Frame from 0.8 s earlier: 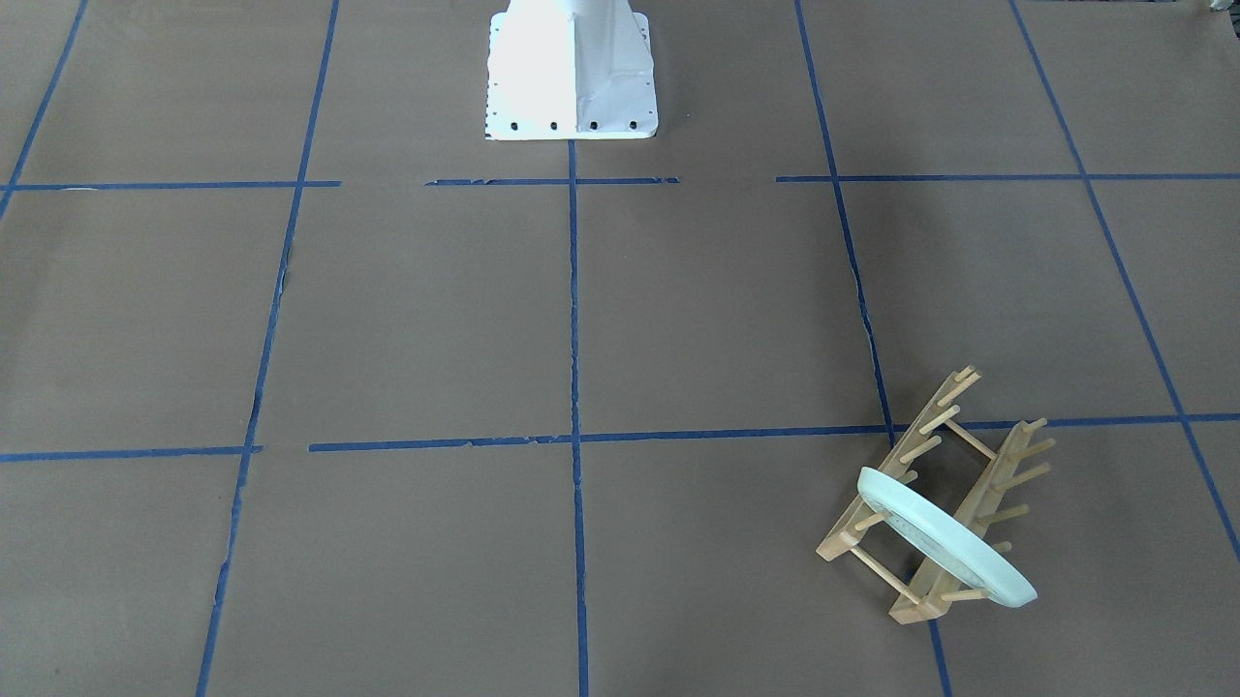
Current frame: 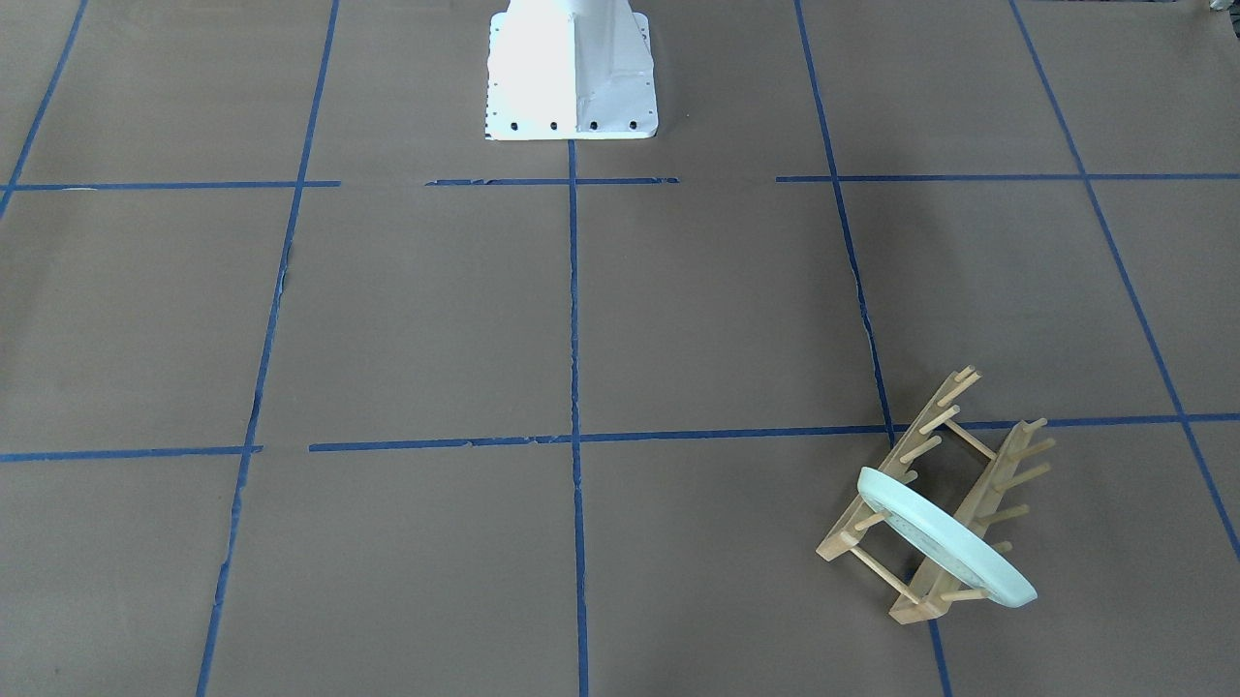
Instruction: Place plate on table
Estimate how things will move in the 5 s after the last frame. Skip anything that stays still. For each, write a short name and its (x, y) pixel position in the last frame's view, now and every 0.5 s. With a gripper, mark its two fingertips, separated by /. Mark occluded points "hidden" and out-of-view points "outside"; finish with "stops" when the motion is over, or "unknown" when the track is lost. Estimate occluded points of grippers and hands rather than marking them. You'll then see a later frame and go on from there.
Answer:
pale green plate: (945, 538) (945, 538) (945, 538) (945, 538) (945, 538) (946, 538) (951, 536) (956, 535) (976, 500) (936, 448) (855, 393)
robot's left gripper: outside outside outside (1139, 425)/(1119, 440) (1051, 498)/(1079, 539) (996, 532)/(1026, 581) (984, 550)/(1004, 587) (989, 566)/(990, 567) (1046, 533)/(1047, 534) (978, 478)/(979, 480) (797, 413)/(796, 415)

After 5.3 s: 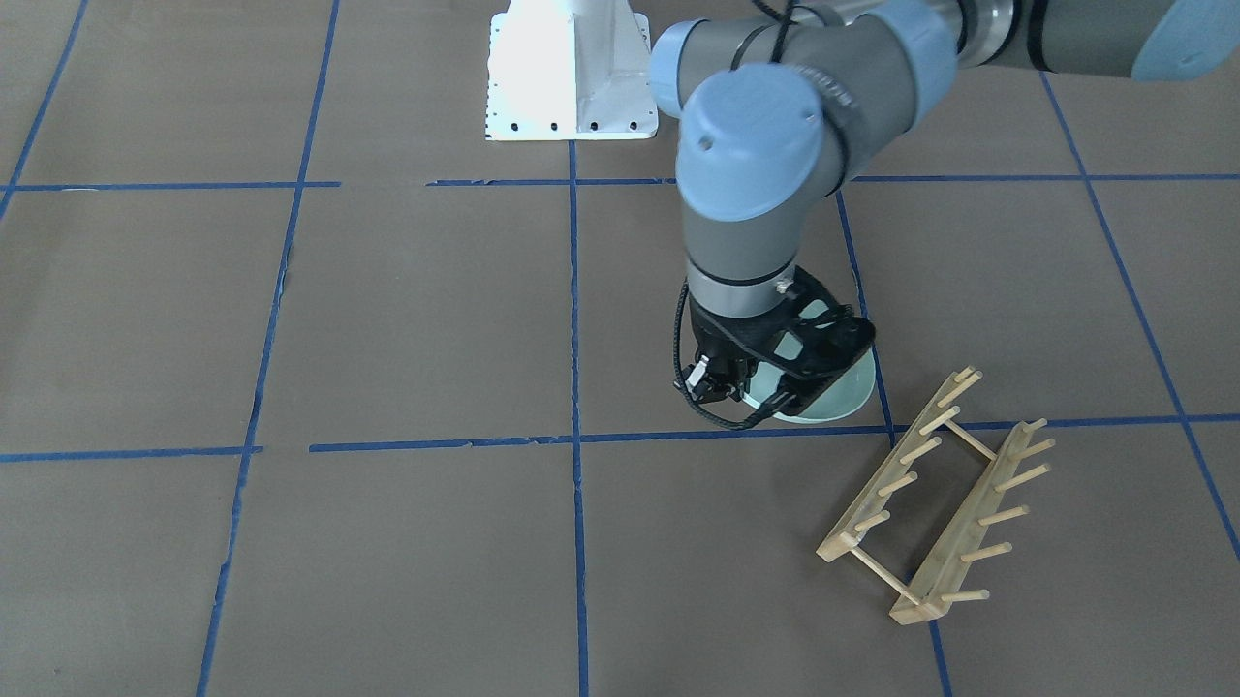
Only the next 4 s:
pale green plate: (812, 364) (783, 341) (754, 318) (734, 302) stops
robot's left gripper: (738, 392)/(737, 393) (698, 338)/(697, 339) (680, 329)/(678, 330) (697, 319)/(666, 333) (852, 329)/(772, 342) (1214, 354)/(1116, 338) outside outside outside

